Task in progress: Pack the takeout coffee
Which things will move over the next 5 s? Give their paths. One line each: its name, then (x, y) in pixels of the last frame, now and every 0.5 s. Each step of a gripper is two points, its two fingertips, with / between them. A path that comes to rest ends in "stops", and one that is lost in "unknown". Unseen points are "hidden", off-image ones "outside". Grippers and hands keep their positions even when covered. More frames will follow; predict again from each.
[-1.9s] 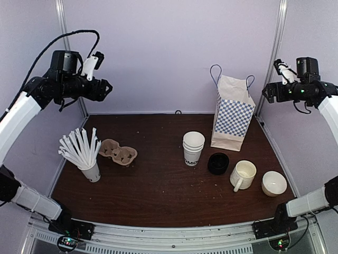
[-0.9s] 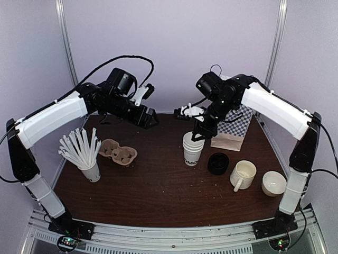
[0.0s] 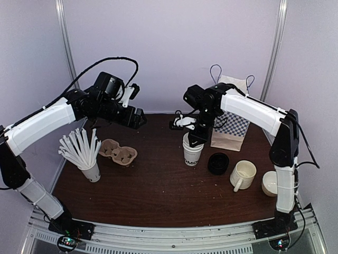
white paper cup: (193, 147) (193, 147) (194, 146) (192, 137) (190, 128) (190, 128) (190, 129) (191, 128) (195, 126) (186, 160) (181, 173)
stack of white paper cups: (193, 150) (193, 150) (193, 149) (191, 142) (189, 133) (189, 135) (189, 137) (187, 141) stops
robot's left gripper: (130, 117)/(146, 121) (129, 118)/(145, 123) (130, 121)/(146, 125) (146, 131)/(160, 130) (163, 128)/(174, 123) (171, 128)/(181, 122) (172, 130)/(182, 124) (171, 138)/(182, 133) (162, 108)/(175, 105) (133, 105)/(147, 105) (130, 103)/(144, 103)
robot's right gripper: (192, 146)/(193, 142) (193, 147)/(193, 144) (194, 146)/(194, 146) (193, 133)/(193, 133) (192, 126)/(192, 126) (189, 126)/(189, 126) (190, 127)/(190, 127) (191, 126)/(191, 126) (200, 118)/(200, 118) (187, 169)/(187, 169) (177, 180)/(177, 180)

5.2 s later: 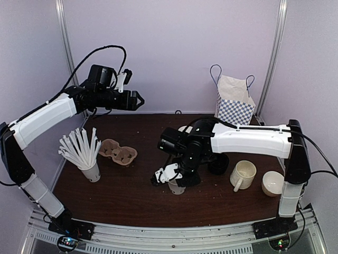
black cup lid: (218, 162) (218, 162) (218, 162) (218, 163) (218, 163) (218, 163) (217, 159) (215, 151) (207, 136) (189, 112) (184, 108)
robot's left gripper: (130, 101)/(144, 102) (131, 102)/(144, 103) (132, 103)/(145, 104) (135, 105)/(148, 106) (138, 108)/(151, 110) (139, 109)/(152, 111) (140, 110)/(153, 112) (140, 110)/(153, 112) (141, 116)/(153, 120) (158, 106)/(169, 121) (171, 102)/(183, 124)
robot's right gripper: (180, 185)/(180, 184) (183, 187)/(180, 177) (216, 160)/(216, 155) (229, 166)/(227, 159) (228, 168)/(225, 161) (227, 171)/(224, 164) (226, 169)/(225, 166) (226, 169)/(225, 167) (206, 141)/(205, 140) (192, 110)/(191, 110) (188, 107)/(187, 107)

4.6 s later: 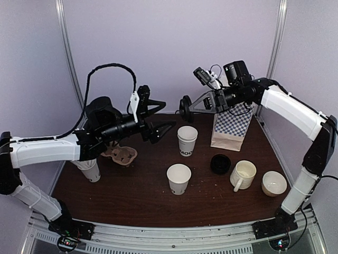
black cup lid: (186, 108) (183, 107) (182, 104) (182, 103) (183, 104) (182, 107) (181, 124) (182, 156) (180, 164) (180, 170) (180, 172)
robot's left gripper: (165, 104)/(175, 122) (171, 101)/(183, 123) (173, 100)/(186, 120) (173, 97)/(185, 115) (176, 98)/(186, 115) (176, 102)/(185, 119) (171, 119)/(176, 135) (178, 153)/(180, 169) (175, 160)/(177, 176) (175, 160)/(177, 176) (176, 163)/(177, 179)
robot's right gripper: (190, 110)/(189, 110) (187, 107)/(186, 107) (188, 100)/(186, 101) (187, 101)/(185, 102) (187, 102)/(185, 103) (198, 94)/(191, 98) (214, 94)/(218, 94) (223, 116)/(229, 111) stops

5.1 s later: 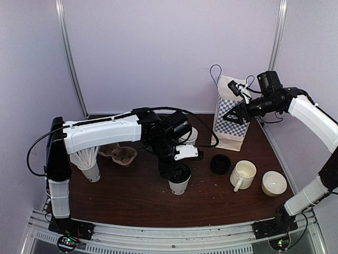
robot's left gripper: (176, 164)/(177, 180) (177, 163)/(178, 181) (180, 159)/(181, 181) (162, 127)/(174, 142) (162, 152)/(175, 155) (163, 165)/(173, 166) (164, 166)/(173, 168) (165, 168)/(173, 170) (166, 168)/(174, 170) (164, 167)/(173, 169) (161, 155)/(173, 159)
robot's right gripper: (223, 118)/(229, 113) (222, 120)/(227, 115) (222, 121)/(227, 115) (221, 113)/(227, 109) (208, 149)/(212, 148) (197, 167)/(200, 167) (192, 172)/(195, 172) (188, 174)/(191, 174) (189, 172)/(191, 173) (188, 170)/(191, 171) (187, 163)/(192, 162)

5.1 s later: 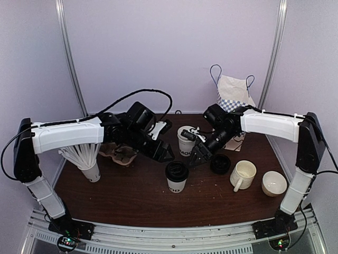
black cup lid: (177, 171) (175, 171) (174, 169) (174, 167) (175, 166) (176, 166) (175, 166) (175, 166) (174, 165) (176, 165) (179, 164)
robot's left gripper: (162, 154)/(174, 158) (168, 159)/(177, 162) (165, 161)/(173, 164) (165, 157)/(175, 160) (166, 159)/(174, 160) (169, 159)/(175, 160) (168, 160)/(173, 160) (168, 160)/(173, 160) (161, 153)/(171, 155) (157, 163)/(165, 163) (160, 167)/(167, 166)
robot's right gripper: (187, 167)/(193, 165) (185, 175)/(189, 172) (183, 166)/(187, 164) (185, 166)/(190, 164) (187, 165)/(192, 163) (186, 170)/(191, 169) (185, 172)/(190, 172) (185, 173)/(190, 174) (184, 168)/(190, 168) (187, 154)/(192, 154) (185, 159)/(190, 158)

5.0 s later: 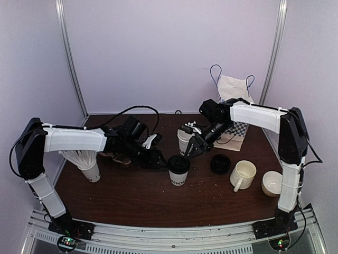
robot's left gripper: (160, 167)/(167, 166) (162, 167)/(168, 167) (162, 165)/(168, 165) (165, 161)/(173, 164) (171, 155)/(179, 158) (174, 158)/(180, 160) (174, 158)/(180, 160) (173, 159)/(179, 160) (172, 158)/(180, 160) (170, 143)/(178, 147) (170, 150)/(178, 168)
robot's right gripper: (185, 158)/(190, 157) (185, 164)/(189, 163) (184, 163)/(188, 163) (185, 162)/(190, 162) (195, 157)/(196, 156) (185, 174)/(185, 174) (182, 175)/(182, 172) (181, 174)/(181, 173) (181, 171)/(181, 170) (189, 166)/(188, 160) (226, 143)/(228, 137)

